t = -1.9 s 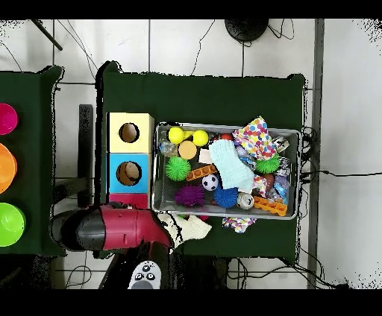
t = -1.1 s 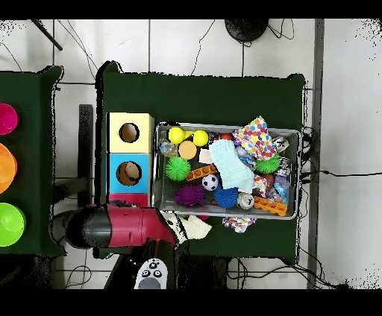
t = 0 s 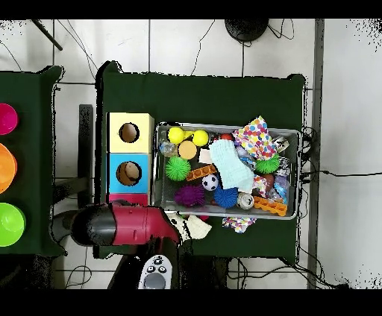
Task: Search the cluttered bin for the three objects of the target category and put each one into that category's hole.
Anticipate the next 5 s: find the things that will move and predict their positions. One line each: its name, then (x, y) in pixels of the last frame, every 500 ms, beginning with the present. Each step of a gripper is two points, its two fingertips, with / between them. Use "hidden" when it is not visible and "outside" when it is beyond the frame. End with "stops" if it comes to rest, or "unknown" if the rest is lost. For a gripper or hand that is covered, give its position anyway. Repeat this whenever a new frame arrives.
gripper: (124, 207)/(137, 206) (136, 202)/(148, 201) (149, 197)/(162, 197) (169, 199)/(181, 199) (196, 208)/(207, 207) (196, 208)/(207, 207) (188, 208)/(200, 206) (186, 210)/(199, 208) (184, 218)/(196, 215) (178, 228)/(189, 224) (174, 235)/(184, 232)

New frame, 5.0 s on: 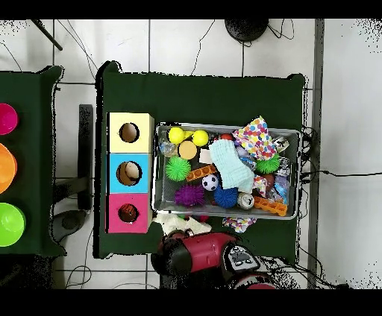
cream cloth: (180, 231) (180, 234) (179, 236) (178, 235) (177, 233) (176, 232) (176, 232) (175, 231) hidden (177, 211) (177, 203)
gripper: (174, 235)/(185, 232) (174, 244)/(184, 241) (181, 246)/(181, 246) (182, 243)/(182, 243) (186, 247)/(186, 247) (186, 252)/(186, 252) (184, 253)/(184, 253) (182, 247)/(182, 247) (181, 234)/(181, 234) (183, 222)/(183, 222) (182, 218)/(182, 218)

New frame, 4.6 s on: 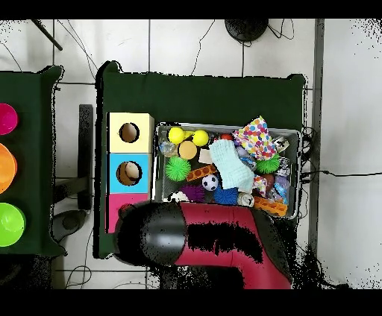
cream cloth: (178, 211) (177, 202) hidden (175, 171) stops
gripper: (183, 221)/(183, 221) (181, 216)/(181, 216) (174, 197)/(174, 197) (172, 170)/(172, 170) (170, 173)/(170, 173) (164, 184)/(175, 182) (179, 190)/(192, 189) (208, 201)/(222, 202) (230, 208)/(243, 210) (229, 223)/(241, 223) (219, 234)/(229, 232)

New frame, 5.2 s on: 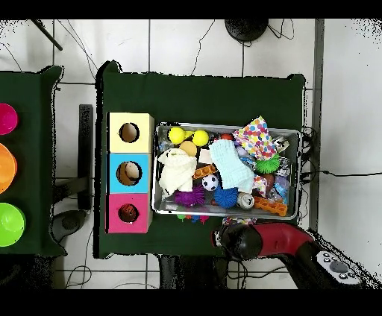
polka-dot cloth: (239, 224) (239, 224) (239, 224) hidden hidden hidden hidden hidden (250, 227) (250, 227) hidden
gripper: (216, 236)/(226, 233) (212, 237)/(222, 234) (216, 230)/(226, 227) (225, 219)/(235, 216) (227, 219)/(237, 216) (233, 218)/(238, 217) (237, 218)/(237, 218) (238, 219)/(238, 219) (246, 215)/(246, 215) (244, 200)/(244, 200) (240, 206)/(240, 206)

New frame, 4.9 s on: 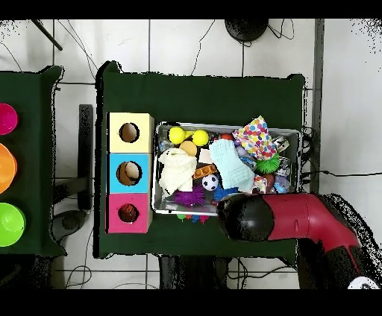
gripper: (239, 204)/(239, 204) (260, 221)/(260, 221) (274, 234)/(274, 234) (267, 237)/(275, 236) (265, 233)/(277, 233) (253, 241)/(265, 238) (232, 249)/(242, 245) (226, 259)/(236, 255) (231, 263)/(242, 259) (231, 264)/(241, 260) (227, 260)/(237, 255)

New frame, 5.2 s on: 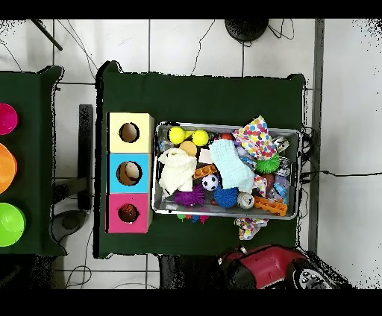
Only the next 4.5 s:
gripper: (227, 253)/(236, 247) (236, 252)/(246, 247) (242, 257)/(252, 252) (243, 250)/(252, 245) (241, 243)/(251, 239) (243, 243)/(252, 240) (243, 243)/(253, 240) (241, 243)/(251, 241) (237, 241)/(247, 238) (235, 231)/(245, 229)

